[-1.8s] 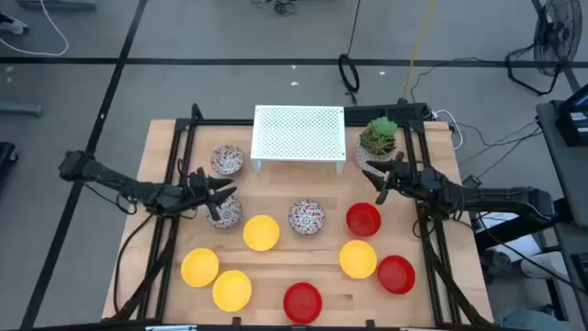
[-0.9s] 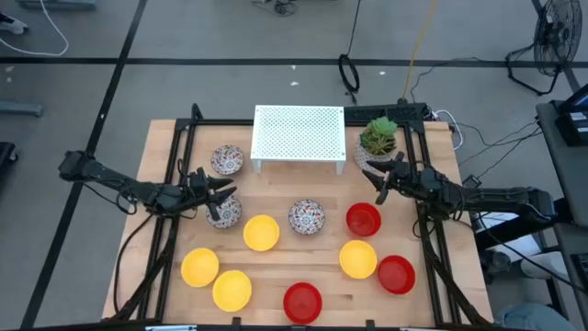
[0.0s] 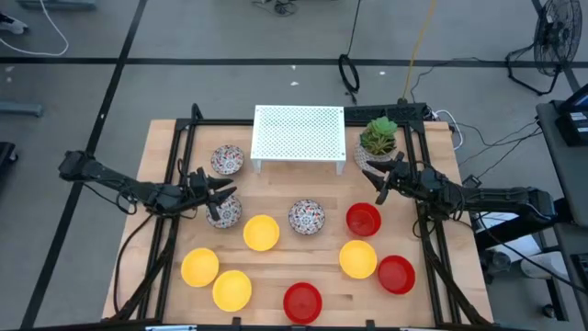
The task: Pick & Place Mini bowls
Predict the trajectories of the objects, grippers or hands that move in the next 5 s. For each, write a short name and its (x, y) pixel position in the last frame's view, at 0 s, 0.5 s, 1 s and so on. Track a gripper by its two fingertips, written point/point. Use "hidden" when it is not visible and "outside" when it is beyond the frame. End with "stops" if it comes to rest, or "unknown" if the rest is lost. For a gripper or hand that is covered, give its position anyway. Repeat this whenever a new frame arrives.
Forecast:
robot's left gripper: (234, 181)/(237, 188) (234, 181)/(237, 188) (234, 181)/(237, 188) (234, 181)/(237, 188) (234, 181)/(237, 188) (234, 181)/(237, 188) (235, 182)/(237, 189) (230, 168)/(233, 174) (228, 164)/(233, 170) (229, 173)/(234, 181) (225, 166)/(232, 177)

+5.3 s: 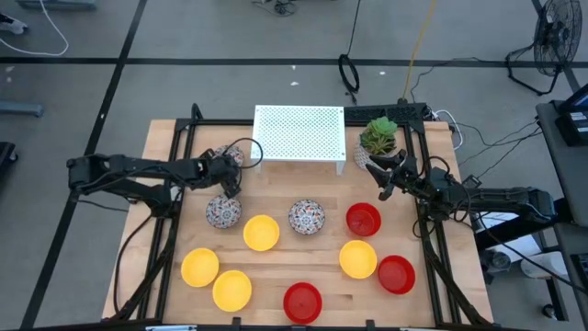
patterned mini bowl: (227, 160) (224, 161) (238, 133) hidden hidden hidden hidden hidden (269, 114) stops
robot's left gripper: (228, 166)/(235, 175) (233, 173)/(234, 174) (241, 154)/(241, 155) (268, 135)/(268, 136) (272, 132)/(273, 132) (273, 126)/(274, 129) (276, 127)/(277, 129) (276, 124)/(277, 128) (273, 118)/(277, 129) (269, 185)/(274, 197) (237, 222)/(245, 231)

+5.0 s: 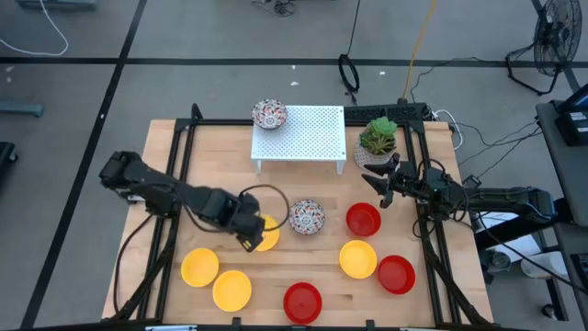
patterned mini bowl: hidden (223, 211) hidden hidden (246, 149) (264, 110) hidden hidden hidden hidden (269, 112)
robot's left gripper: (239, 221)/(247, 230) (224, 221)/(231, 231) (227, 221)/(230, 225) (232, 214)/(232, 214) (257, 168)/(257, 168) (274, 126)/(275, 127) (275, 118)/(276, 119) (275, 118)/(276, 120) (275, 118)/(277, 120) (275, 117)/(278, 122) (286, 130)/(291, 139)

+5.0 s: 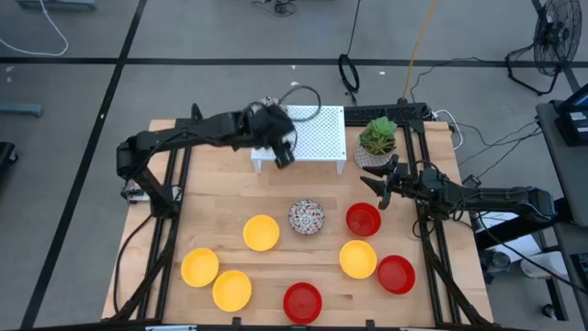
yellow mini bowl: (261, 233) (261, 233) hidden (261, 233) (261, 233) (262, 231) (270, 208) (284, 166) (292, 143) (295, 138) (297, 141)
robot's left gripper: (288, 134)/(293, 143) (281, 203)/(285, 215) (277, 240)/(280, 255) (270, 238)/(274, 251) (267, 237)/(273, 250) (267, 245)/(268, 246) (277, 226)/(277, 227) (298, 181)/(298, 181) (302, 153)/(303, 153) stops

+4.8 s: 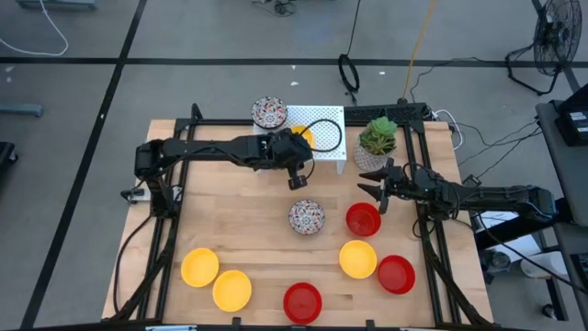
patterned mini bowl: (306, 217) (306, 217) (306, 217) (306, 217) (306, 217) (306, 217) (306, 217) (306, 217) (307, 215) (310, 213) (321, 212)
robot's left gripper: (305, 157)/(305, 158) (305, 154)/(305, 157) (312, 148)/(315, 156) (316, 157)/(321, 169) (305, 203)/(308, 215) (301, 218)/(305, 230) (300, 232)/(304, 244) (304, 230)/(305, 241) (305, 224)/(305, 234) (307, 230)/(307, 231) (324, 234)/(324, 235)
robot's right gripper: (358, 183)/(360, 175) (358, 182)/(360, 174) (358, 182)/(360, 174) (358, 182)/(360, 174) (360, 181)/(362, 173) (359, 188)/(360, 180) (359, 197)/(359, 189) stops

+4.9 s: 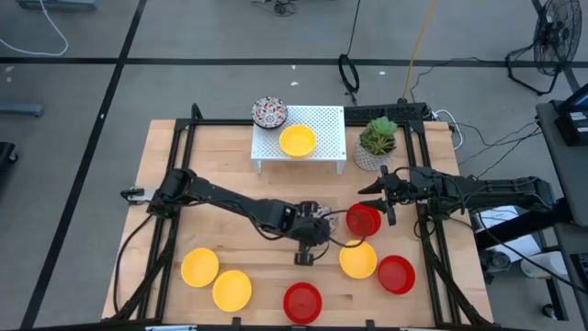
patterned mini bowl: (321, 221) (321, 175) hidden hidden hidden hidden hidden hidden (269, 110) stops
robot's left gripper: (321, 236)/(321, 236) (327, 202)/(327, 202) (295, 134)/(295, 135) (278, 113)/(279, 113) (274, 114)/(275, 115) (277, 118)/(278, 119) (279, 117)/(280, 119) (275, 109)/(281, 119) (269, 170)/(278, 180) (251, 247)/(257, 259) (236, 265)/(237, 278)

